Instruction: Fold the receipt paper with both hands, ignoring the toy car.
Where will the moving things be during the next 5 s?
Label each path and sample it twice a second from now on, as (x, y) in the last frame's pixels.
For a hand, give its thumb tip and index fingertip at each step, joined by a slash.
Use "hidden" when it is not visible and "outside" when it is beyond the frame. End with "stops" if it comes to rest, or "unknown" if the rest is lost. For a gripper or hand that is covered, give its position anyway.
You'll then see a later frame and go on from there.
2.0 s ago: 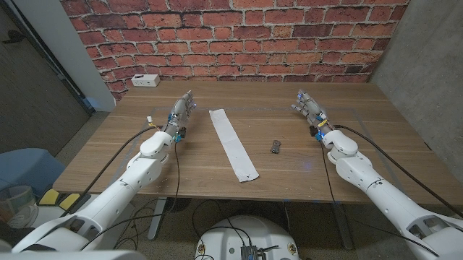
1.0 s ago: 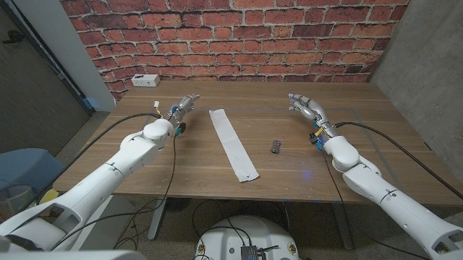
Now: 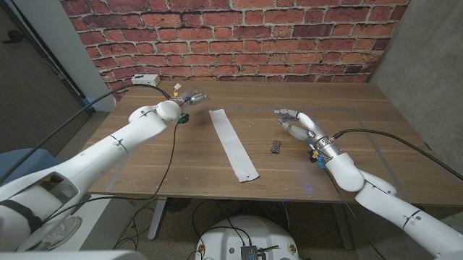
left robot hand: (205, 97)/(211, 99) (208, 99)/(212, 102) (210, 101)/(213, 104) (211, 103)/(214, 107) (212, 105)/(214, 110) (213, 107)/(215, 113) (215, 109)/(217, 115) (215, 110)/(217, 116) (216, 110)/(218, 116) (218, 113)/(220, 118) (218, 115)/(220, 120)
right robot hand: (279, 121)/(274, 111) (273, 131)/(268, 122) (267, 144)/(262, 136) (261, 157)/(255, 149) (254, 167)/(247, 159) (250, 175)/(240, 168) (245, 180)/(237, 173) (243, 181)/(236, 176) (245, 181)/(237, 176) (247, 181)/(240, 177) (249, 181)/(243, 178)

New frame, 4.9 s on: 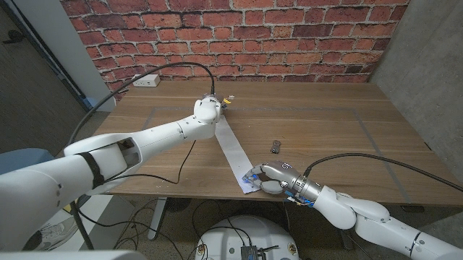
white receipt paper: (235, 153) (235, 151) (234, 149) (235, 148) (236, 147) stops
left robot hand: (218, 115)/(220, 120) (219, 114)/(221, 119) (220, 113)/(223, 118) (222, 112)/(225, 117) (227, 111)/(230, 115) (232, 110)/(234, 111) (236, 109)/(238, 108) (244, 107)/(247, 104) (248, 110)/(252, 105) (248, 115)/(253, 109) (248, 120)/(255, 113)
right robot hand: (250, 181)/(243, 178) (246, 181)/(242, 178) (244, 181)/(240, 177) (244, 179)/(240, 176) (245, 179)/(241, 175) (246, 178)/(242, 174) (246, 177)/(242, 173) (245, 176)/(242, 172) (244, 175)/(240, 171) (241, 174)/(237, 171) (239, 174)/(235, 170)

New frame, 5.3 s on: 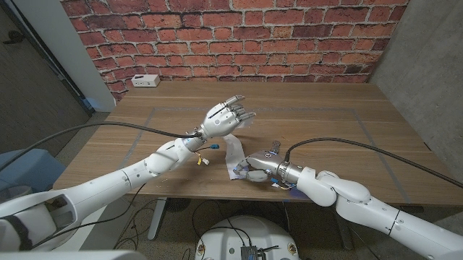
white receipt paper: (237, 144) (237, 144) (239, 146) (241, 147) (242, 148) (243, 148) (244, 150) (247, 152) (251, 151) (255, 148) (255, 148)
left robot hand: (248, 121)/(255, 114) (245, 129)/(256, 118) (242, 127)/(250, 112) (240, 123)/(243, 105) (232, 116)/(229, 108) (232, 123)/(232, 121) (239, 128)/(239, 127) (245, 127)/(242, 124) (244, 124)/(240, 120) (240, 119)/(236, 116) (225, 102)/(227, 107)
right robot hand: (238, 173)/(234, 170) (236, 172)/(232, 169) (236, 172)/(233, 168) (237, 171)/(234, 168) (238, 172)/(235, 168) (238, 172)/(236, 168) (239, 172)/(236, 168) (239, 172)/(237, 167) (239, 172)/(237, 158) (242, 158)/(238, 144) (246, 151)/(241, 137)

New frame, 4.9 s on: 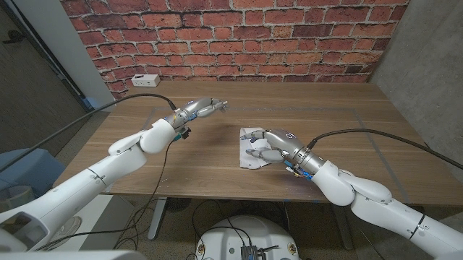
white receipt paper: (255, 148) (255, 148) (255, 148) (255, 148) (256, 148) (256, 148) (254, 151) (252, 160) (248, 166) stops
left robot hand: (226, 103)/(228, 108) (217, 101)/(219, 103) (207, 99)/(210, 99) (199, 97)/(204, 96) stops
right robot hand: (246, 151)/(240, 138) (245, 151)/(244, 133) (243, 151)/(247, 129) (242, 151)/(250, 125) (243, 150)/(250, 124) (247, 146)/(250, 126) (249, 144)/(245, 131) (244, 148)/(239, 138) (235, 159)/(231, 148) (227, 163)/(228, 152) (229, 160)/(230, 153)

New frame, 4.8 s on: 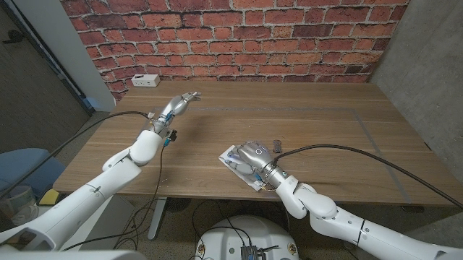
left robot hand: (196, 96)/(201, 94) (201, 97)/(207, 95) (210, 104)/(213, 106) (215, 114)/(219, 121) (215, 124)/(222, 134) (216, 132)/(225, 141) (222, 139)/(230, 146) (226, 142)/(233, 149) (229, 145)/(235, 151) stops
right robot hand: (226, 161)/(229, 153) (234, 159)/(231, 154) (239, 164)/(236, 161) (244, 170)/(242, 167) (247, 173)/(245, 170) (248, 174)/(246, 171) (248, 173)/(246, 170) (249, 171)/(247, 167) (250, 168)/(246, 162) (252, 160)/(247, 155) (247, 173)/(244, 170)

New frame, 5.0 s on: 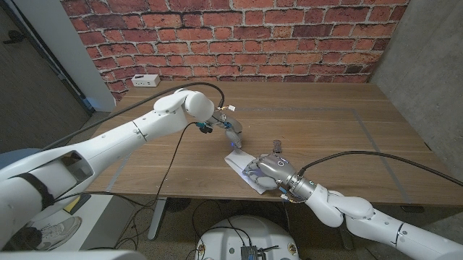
white receipt paper: (251, 170) (252, 170) (252, 170) (252, 170) (252, 170) (253, 170) (254, 170) (256, 166) stops
left robot hand: (233, 145)/(239, 151) (231, 148)/(239, 150) (238, 141)/(241, 145) (232, 148)/(236, 153) (229, 153)/(234, 158) (229, 155)/(234, 160) (231, 154)/(236, 159) (234, 147)/(241, 150) (245, 128)/(250, 131) (244, 113)/(248, 111) (241, 105)/(245, 99)
right robot hand: (247, 173)/(244, 170) (246, 173)/(243, 170) (245, 173)/(242, 170) (245, 173)/(243, 171) (247, 174)/(244, 171) (249, 164)/(250, 156) (254, 164)/(251, 160) (253, 167)/(249, 164) (252, 168)/(248, 165) (254, 145)/(250, 139) (255, 129)/(251, 119)

